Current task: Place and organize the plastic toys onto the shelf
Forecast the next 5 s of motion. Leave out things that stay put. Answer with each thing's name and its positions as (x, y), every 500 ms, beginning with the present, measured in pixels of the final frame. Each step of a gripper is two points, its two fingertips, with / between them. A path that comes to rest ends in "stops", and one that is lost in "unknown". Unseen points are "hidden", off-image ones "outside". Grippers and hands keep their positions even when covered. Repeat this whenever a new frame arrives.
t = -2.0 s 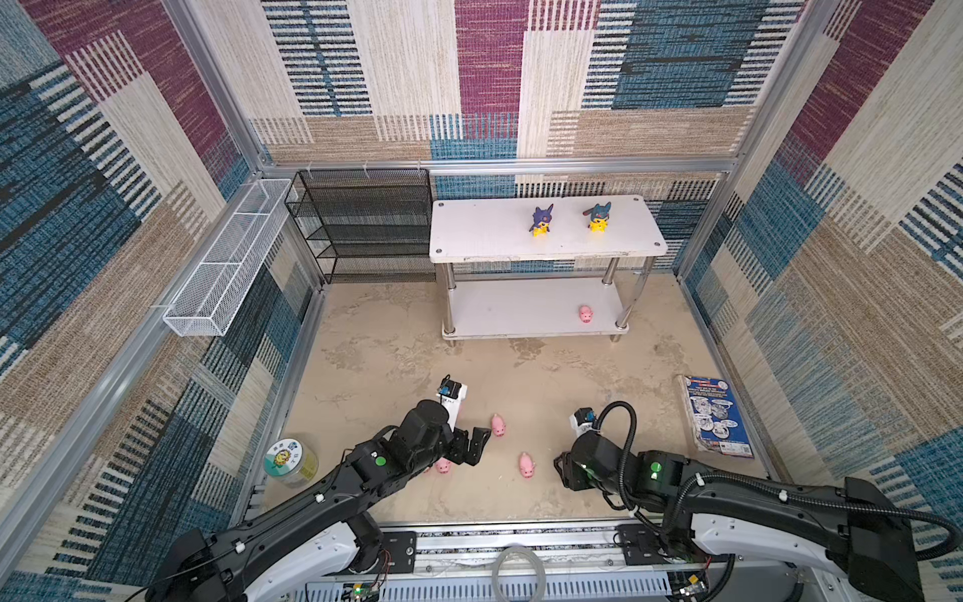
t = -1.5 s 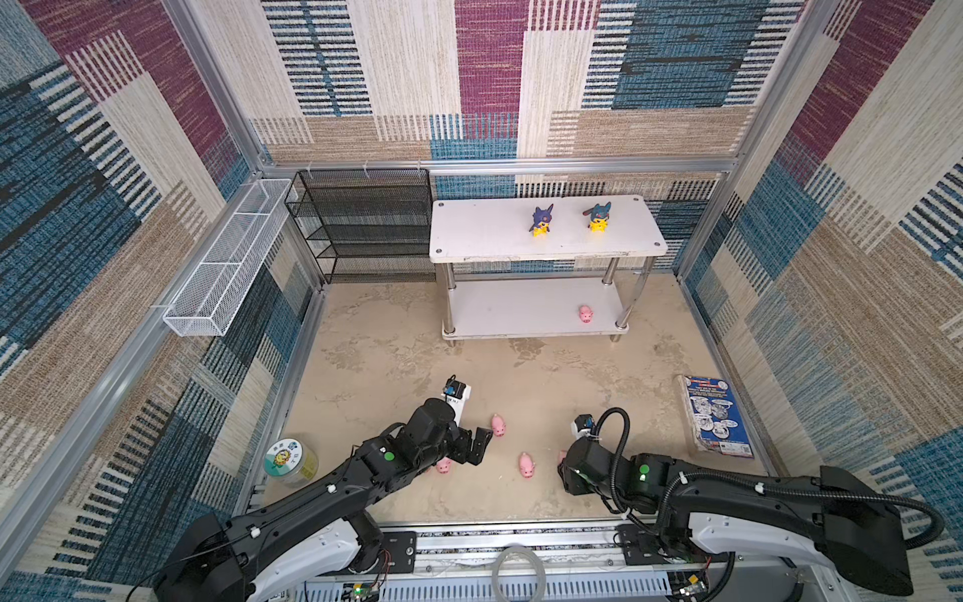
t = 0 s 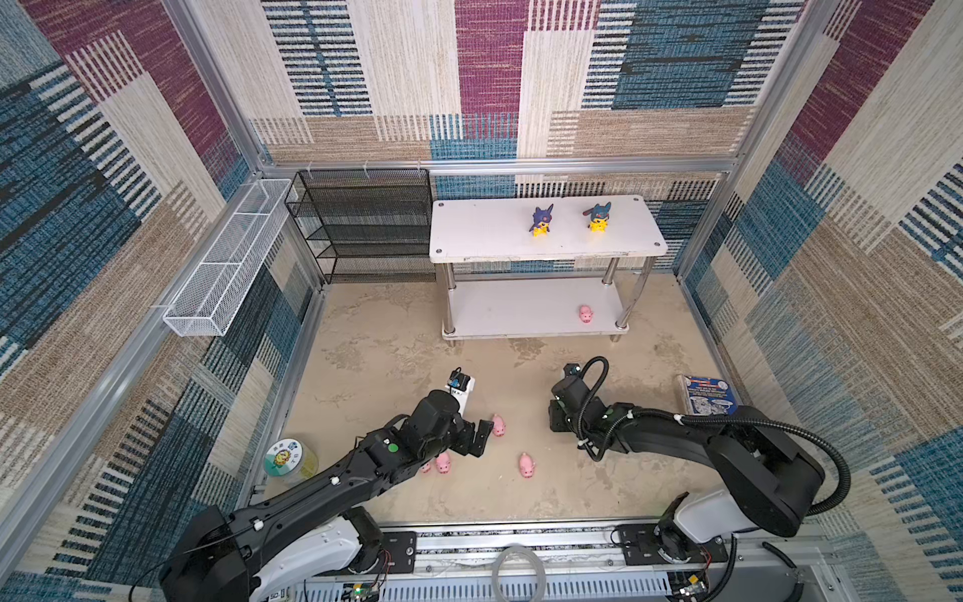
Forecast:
robot's left gripper: (456, 409)/(492, 425) (458, 412)/(494, 428) (478, 419)/(509, 440) (482, 423)/(512, 445) (479, 421)/(510, 442) (478, 415)/(510, 436) (478, 408)/(511, 429) stops
robot's right gripper: (550, 410)/(568, 410) (548, 410)/(565, 407) (546, 408)/(561, 405) (548, 407)/(558, 405) (547, 400)/(555, 398) (547, 355)/(556, 355) (559, 325)/(567, 325) (564, 316)/(573, 316) (561, 315)/(574, 314) (559, 311)/(577, 311) (562, 326)/(580, 326)

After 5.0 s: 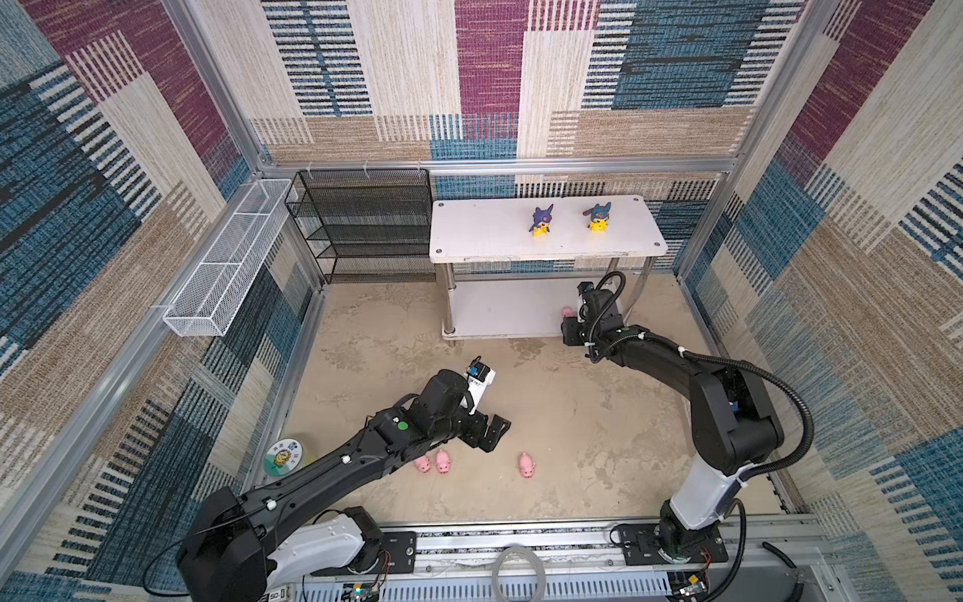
robot's left gripper: (476, 405)/(509, 425) (463, 412)/(497, 430) (448, 427)/(483, 442) (446, 434)/(480, 447) (444, 438)/(478, 451) (444, 441)/(479, 453) (445, 440)/(480, 452) (446, 439)/(481, 451) (448, 434)/(483, 447) (457, 415)/(492, 430) (462, 399)/(498, 418)
robot's right gripper: (562, 326)/(580, 326) (563, 343)/(583, 342) (551, 376)/(571, 373) (538, 425)/(558, 420) (525, 459)/(542, 453) (515, 468)/(534, 461) (517, 466)/(531, 462) (521, 463)/(532, 460) (534, 417)/(545, 415) (542, 353)/(553, 352) (540, 320)/(550, 318)

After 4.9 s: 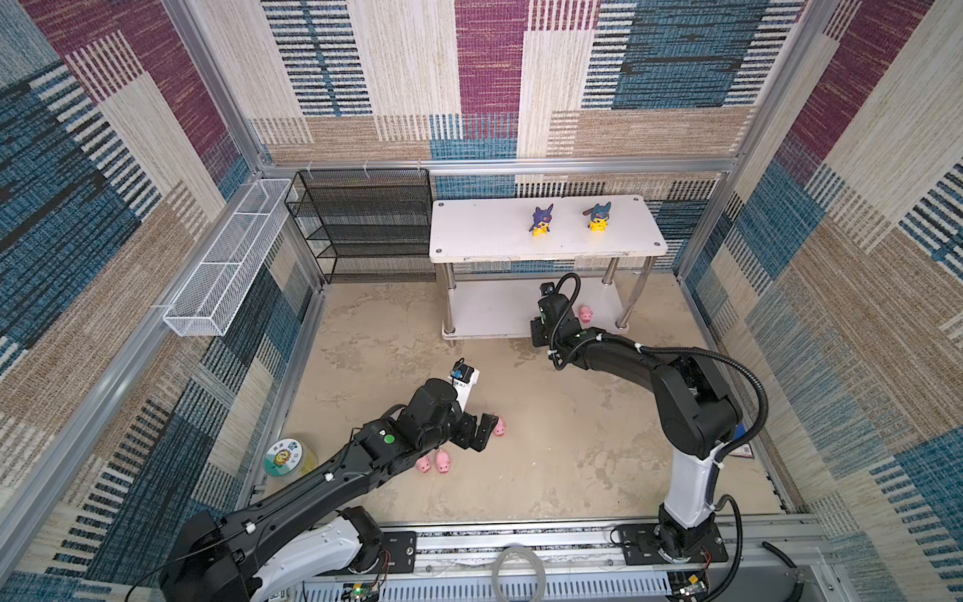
robot's right gripper: (539, 323)/(549, 321) (544, 312)/(554, 311) (550, 313)/(561, 312) (553, 313)/(567, 312) (551, 312)/(567, 310) (551, 316)/(567, 315) (554, 320)/(569, 319) (541, 319)/(552, 317) (542, 317)/(553, 316) (542, 316)/(557, 314) (525, 354)/(547, 349)

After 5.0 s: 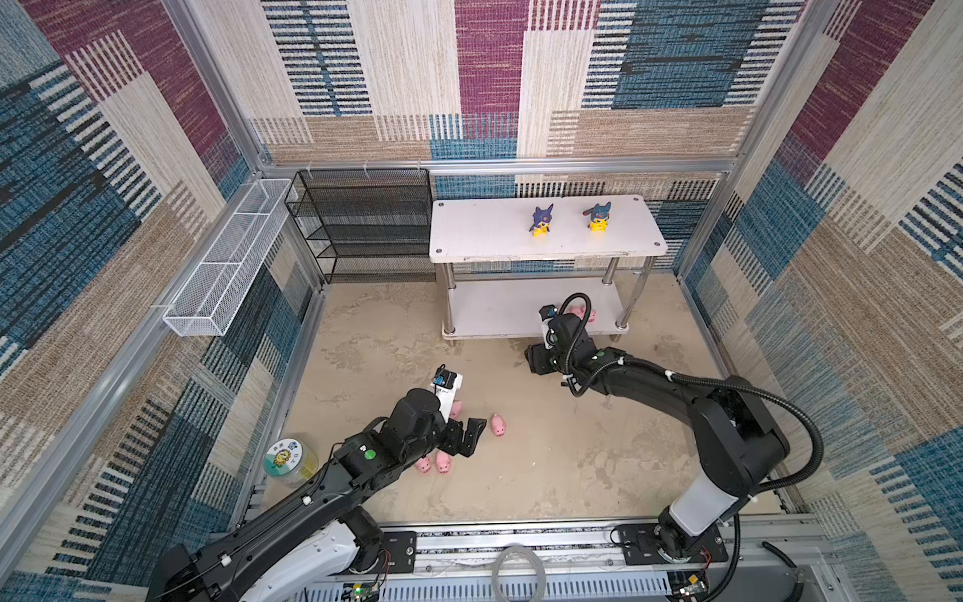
robot's left gripper: (449, 407)/(485, 423) (440, 427)/(476, 439) (435, 437)/(471, 446) (432, 439)/(469, 448) (434, 440)/(470, 449) (435, 439)/(471, 448) (439, 431)/(476, 441) (448, 419)/(485, 430) (453, 414)/(490, 427) (457, 410)/(493, 423) (456, 406)/(493, 420)
robot's right gripper: (525, 354)/(547, 349) (506, 407)/(529, 398) (495, 434)/(518, 425) (488, 437)/(509, 428) (487, 432)/(504, 425) (491, 425)/(503, 420) (511, 382)/(524, 379) (527, 336)/(540, 335) (535, 320)/(548, 319) (540, 317)/(553, 316) (535, 314)/(555, 313)

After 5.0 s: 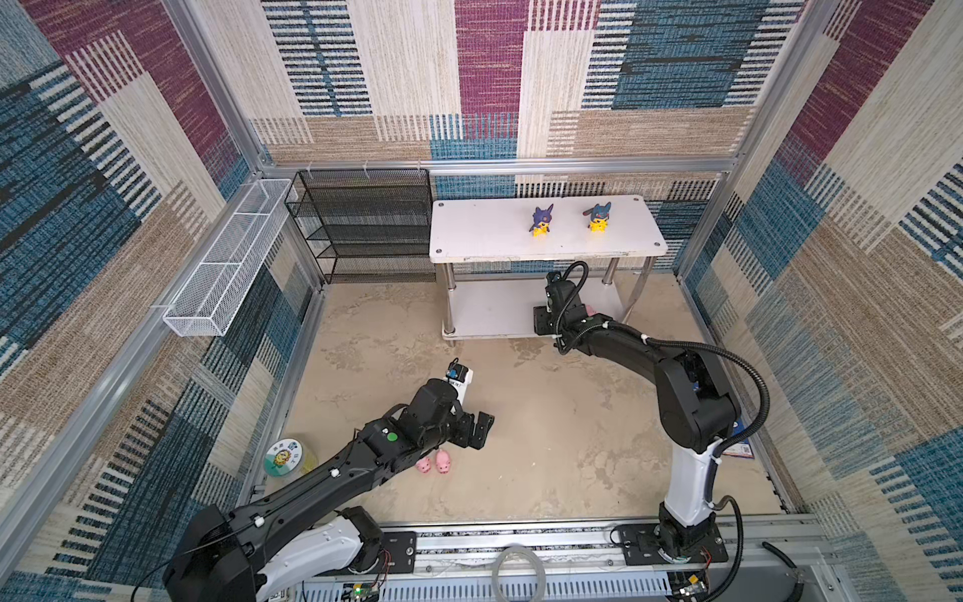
robot's left gripper: (456, 406)/(493, 420) (451, 411)/(488, 423) (444, 418)/(481, 430) (437, 424)/(475, 434) (438, 427)/(474, 435) (441, 413)/(473, 421) (446, 412)/(472, 418) (449, 415)/(473, 420) (448, 414)/(467, 417) stops
robot's right gripper: (535, 314)/(555, 313) (543, 333)/(549, 333) (547, 346)/(548, 346) (538, 350)/(560, 347) (539, 366)/(562, 362) (539, 371)/(564, 364) (539, 371)/(564, 363) (539, 374)/(565, 366) (540, 385)/(565, 376) stops

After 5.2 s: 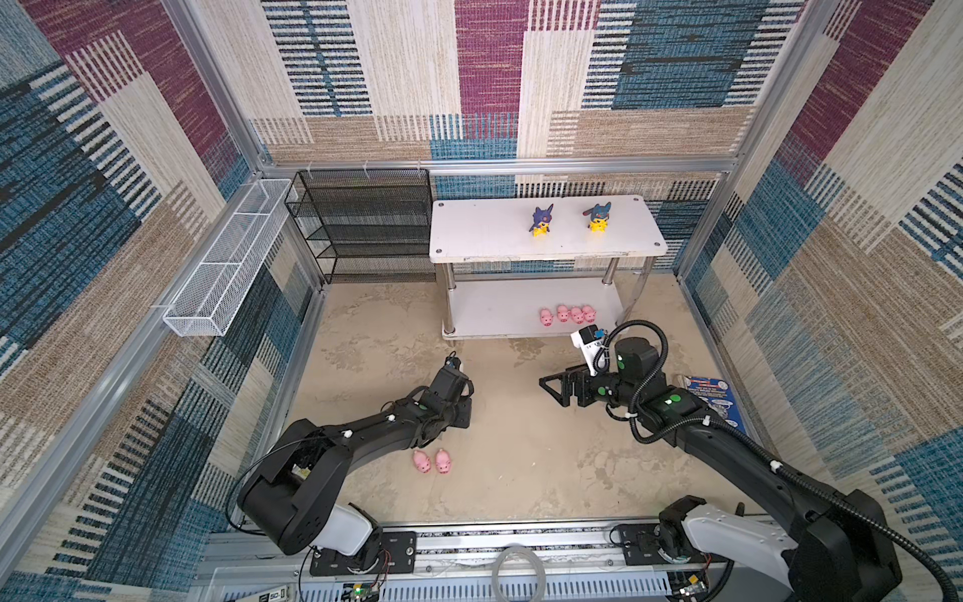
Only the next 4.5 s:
robot's left gripper: (455, 405)/(465, 406) (472, 373)/(482, 374) (494, 340)/(503, 340) (492, 325)/(503, 325) (489, 324)/(503, 323) (490, 323)/(505, 322) (491, 326)/(507, 325) (493, 330)/(510, 329) (489, 340)/(507, 339) (462, 367)/(484, 367)
robot's right gripper: (540, 382)/(565, 373) (549, 373)/(577, 366) (555, 365)/(585, 361) (562, 364)/(594, 361) (564, 362)/(597, 359) (566, 363)/(599, 360) (567, 362)/(600, 360) (569, 363)/(602, 361) (568, 365)/(601, 363) (554, 382)/(582, 377)

